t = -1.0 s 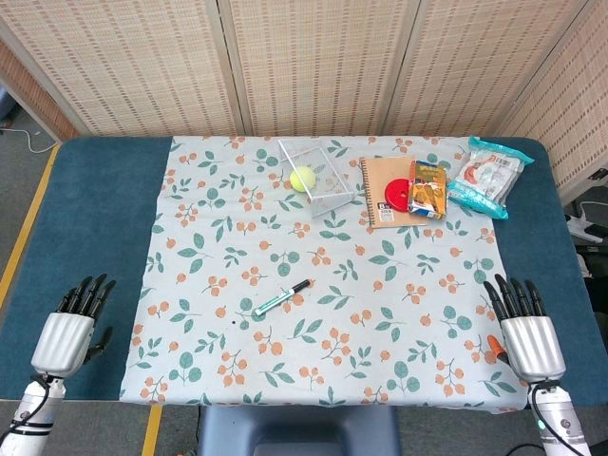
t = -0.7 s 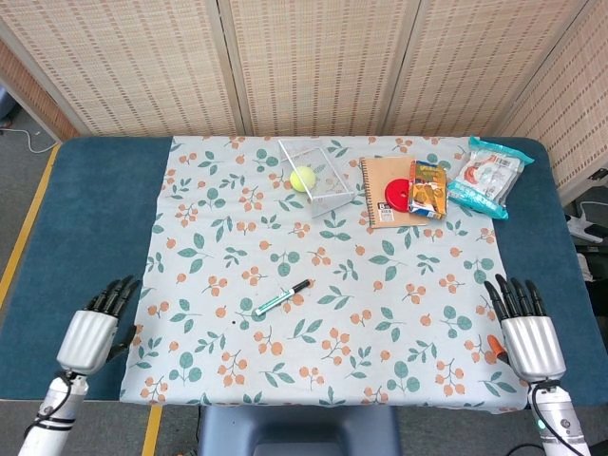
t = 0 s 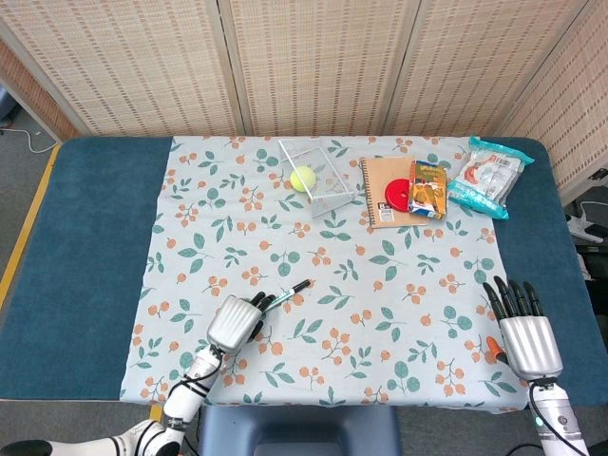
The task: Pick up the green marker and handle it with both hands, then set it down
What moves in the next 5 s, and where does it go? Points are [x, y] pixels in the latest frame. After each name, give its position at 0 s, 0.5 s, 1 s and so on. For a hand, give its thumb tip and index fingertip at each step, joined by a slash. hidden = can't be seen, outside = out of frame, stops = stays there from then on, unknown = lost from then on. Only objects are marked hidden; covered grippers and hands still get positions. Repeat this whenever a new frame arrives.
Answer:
green and white marker: [281, 298] [281, 298] [279, 302] [281, 303] [291, 302] [305, 313] [304, 317] stops
black marker cap: [301, 286] [301, 286] [300, 294] [302, 296] [312, 295] [327, 309] stops
left robot hand: [262, 322]/[275, 296] [276, 310]/[288, 294] [274, 309]/[279, 293] [274, 311]/[279, 293] [278, 313]/[285, 293] [292, 319]/[301, 304] [294, 322]/[303, 307] stops
right robot hand: [488, 338]/[485, 283] [493, 334]/[491, 280] [491, 336]/[488, 282] [469, 334]/[463, 282] [412, 326]/[399, 282] [342, 319]/[331, 294] [323, 319]/[317, 302] [324, 318]/[321, 305] stops

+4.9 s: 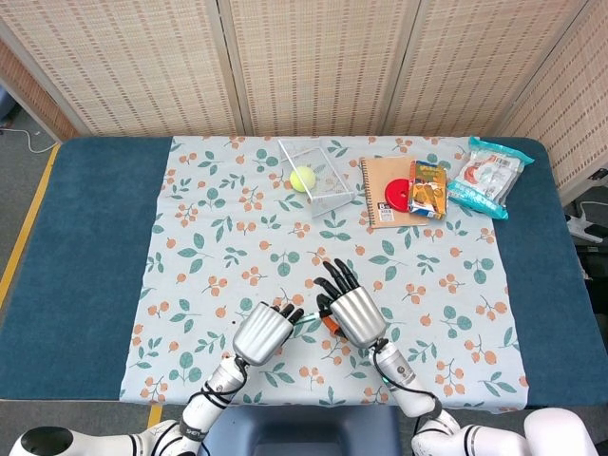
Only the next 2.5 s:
green and white marker: [304, 319] [303, 325] [310, 320] [318, 304] stops
black marker cap: [329, 312] [331, 308] [341, 305] [354, 311] [345, 295] [340, 292]
left robot hand: [294, 325]/[302, 310] [294, 330]/[303, 314] [284, 323]/[293, 307] [264, 314]/[271, 293] [253, 307]/[272, 276] [161, 317]/[168, 273]
right robot hand: [324, 317]/[320, 306] [327, 314]/[325, 302] [337, 311]/[336, 300] [351, 315]/[350, 304] [360, 318]/[345, 279] [449, 321]/[440, 273]

